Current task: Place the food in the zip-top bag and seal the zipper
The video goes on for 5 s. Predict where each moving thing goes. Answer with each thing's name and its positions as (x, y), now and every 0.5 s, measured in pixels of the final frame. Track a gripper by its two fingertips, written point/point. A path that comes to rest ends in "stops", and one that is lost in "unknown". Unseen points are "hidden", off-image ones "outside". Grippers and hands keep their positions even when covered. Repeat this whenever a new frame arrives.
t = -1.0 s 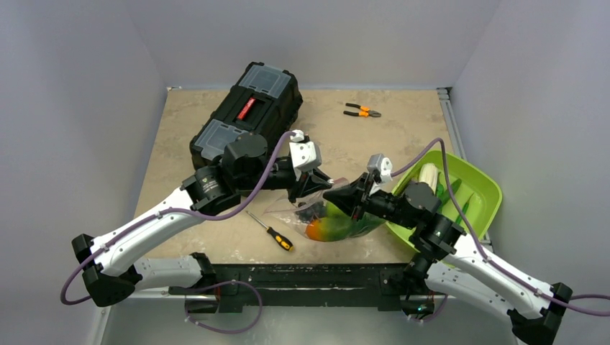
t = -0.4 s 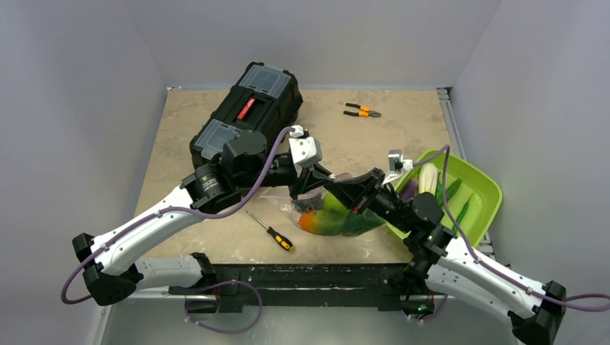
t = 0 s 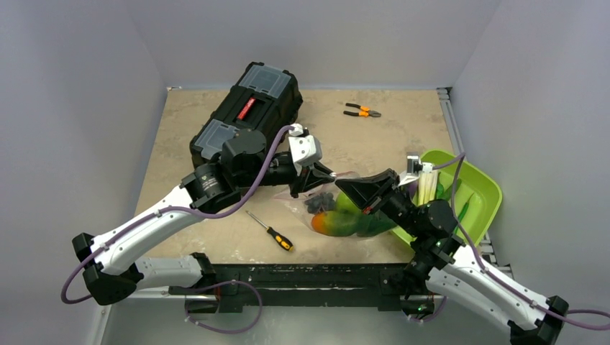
clear zip-top bag of produce: (340, 206) (356, 203) (367, 199) (384, 197) (400, 197) (408, 198) (383, 189) (347, 191) (321, 194) (320, 179) (330, 184)
robot's left gripper: (332, 175)/(333, 176) (333, 175)/(333, 176) (332, 173)/(333, 174) (332, 171)/(332, 173) (331, 170)/(332, 172) (331, 170)/(331, 171) (317, 156)/(329, 180) (267, 126)/(293, 145) stops
robot's right gripper: (339, 180)/(339, 180) (353, 170)/(353, 170) (367, 162)/(367, 162) (391, 155)/(391, 155) (419, 157)/(419, 157) (432, 158)/(432, 158) (399, 149)/(399, 149) (351, 155)/(351, 155) (313, 166)/(313, 166) (322, 142)/(322, 142) (332, 147)/(332, 147)

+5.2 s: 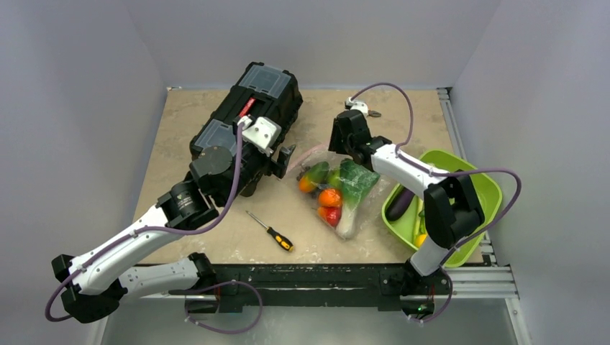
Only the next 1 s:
robot's left gripper: (267, 127)/(293, 144) (260, 125)/(289, 142) (198, 139)/(232, 148)
robot's right gripper: (332, 142)/(341, 143) (348, 134)/(378, 134) (413, 154)/(443, 154)

